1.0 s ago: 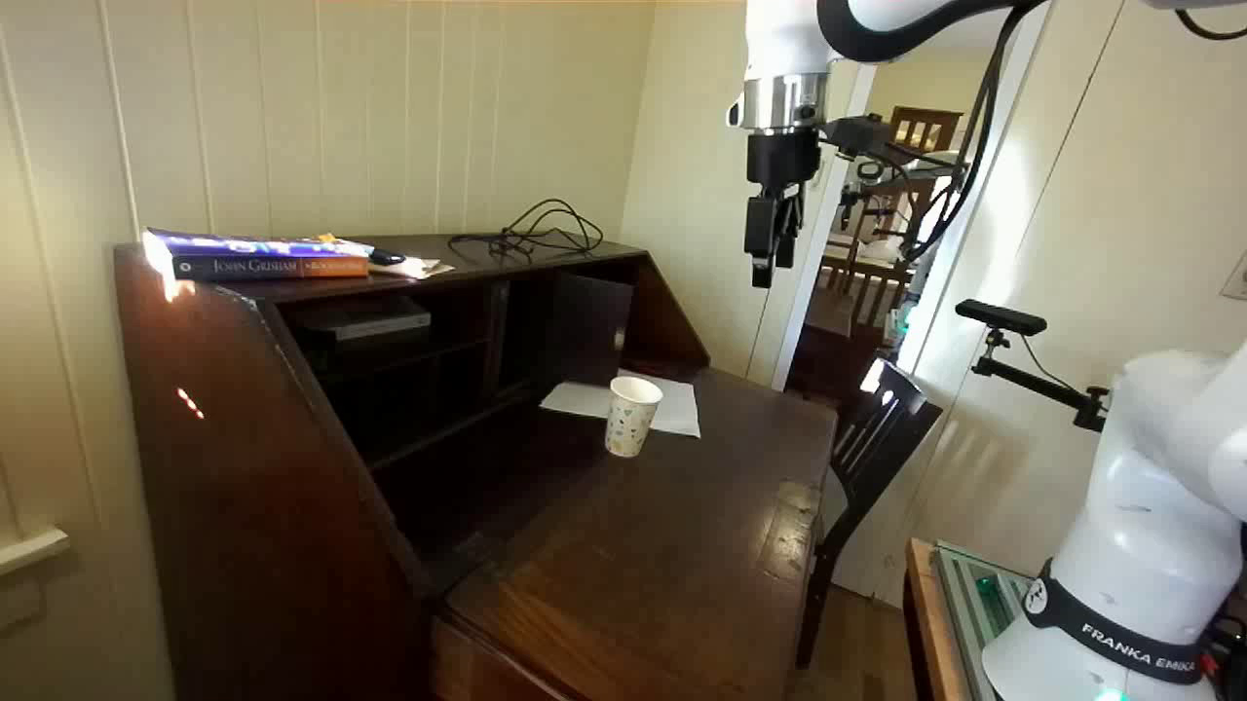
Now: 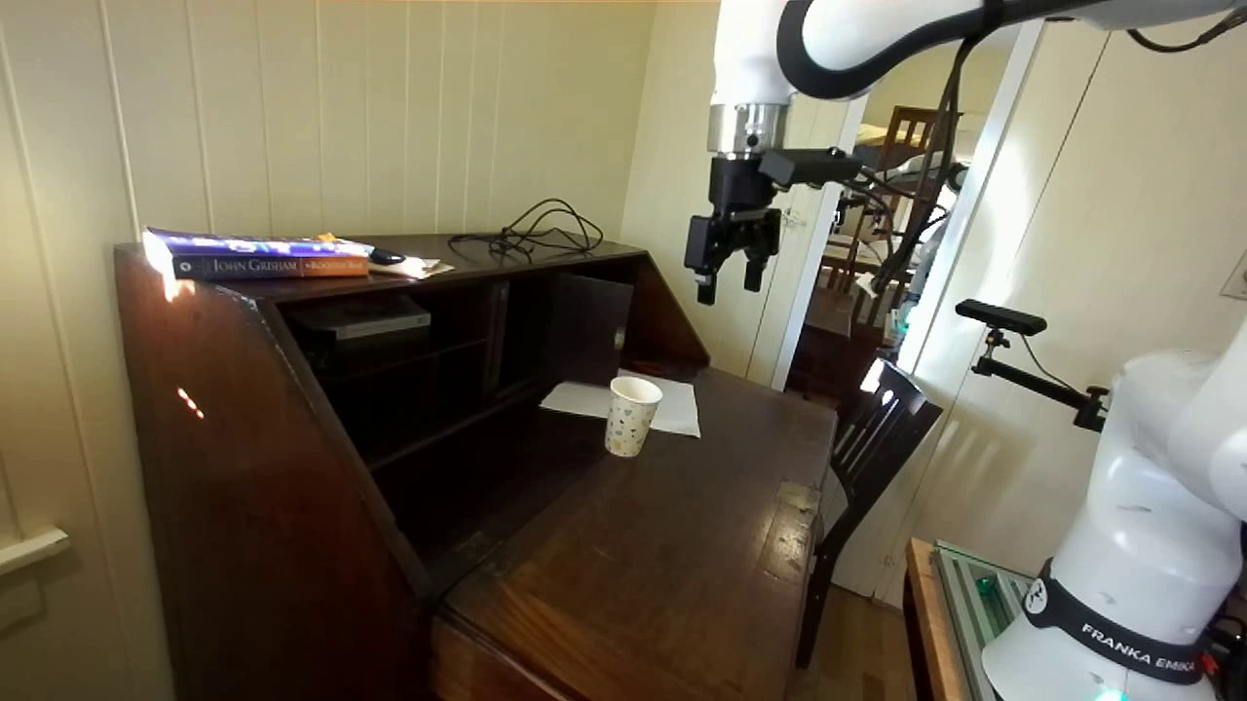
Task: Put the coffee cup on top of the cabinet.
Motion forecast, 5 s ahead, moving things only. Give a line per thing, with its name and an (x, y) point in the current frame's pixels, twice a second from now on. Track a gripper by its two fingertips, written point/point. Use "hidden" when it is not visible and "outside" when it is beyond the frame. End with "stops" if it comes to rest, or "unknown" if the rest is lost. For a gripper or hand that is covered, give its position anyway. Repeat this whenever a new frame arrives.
white patterned paper cup: (631, 417) (631, 417) (631, 417) (631, 417) (631, 417) (631, 417) (631, 417) (627, 354) (621, 282) (608, 242) (571, 240)
gripper: (751, 289)/(708, 302) (724, 344)/(682, 352) (707, 344)/(668, 352) (658, 354)/(626, 365) (653, 388)/(626, 403) (643, 404)/(619, 419) (627, 400)/(617, 407) (623, 393)/(622, 394) (627, 273)/(626, 273) (607, 218)/(606, 218) (580, 211)/(579, 211)

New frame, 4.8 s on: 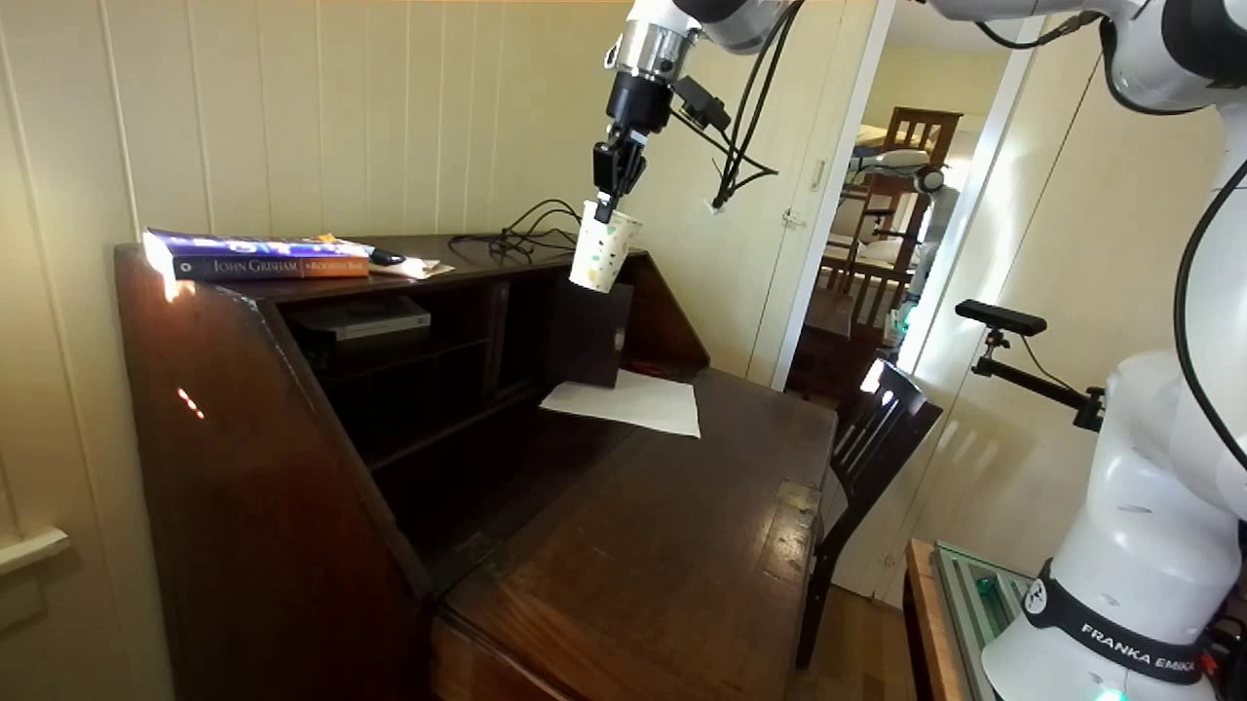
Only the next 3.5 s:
white patterned paper cup: (602, 245) (523, 231) (508, 222) (497, 213) (487, 208) (481, 216) (475, 223) (471, 228)
gripper: (604, 221)/(603, 221) (524, 207)/(523, 207) (491, 184)/(490, 184) (484, 181)/(484, 181) (488, 191)/(486, 192) (483, 203)/(480, 203) (492, 197)/(464, 200) (507, 151)/(460, 151)

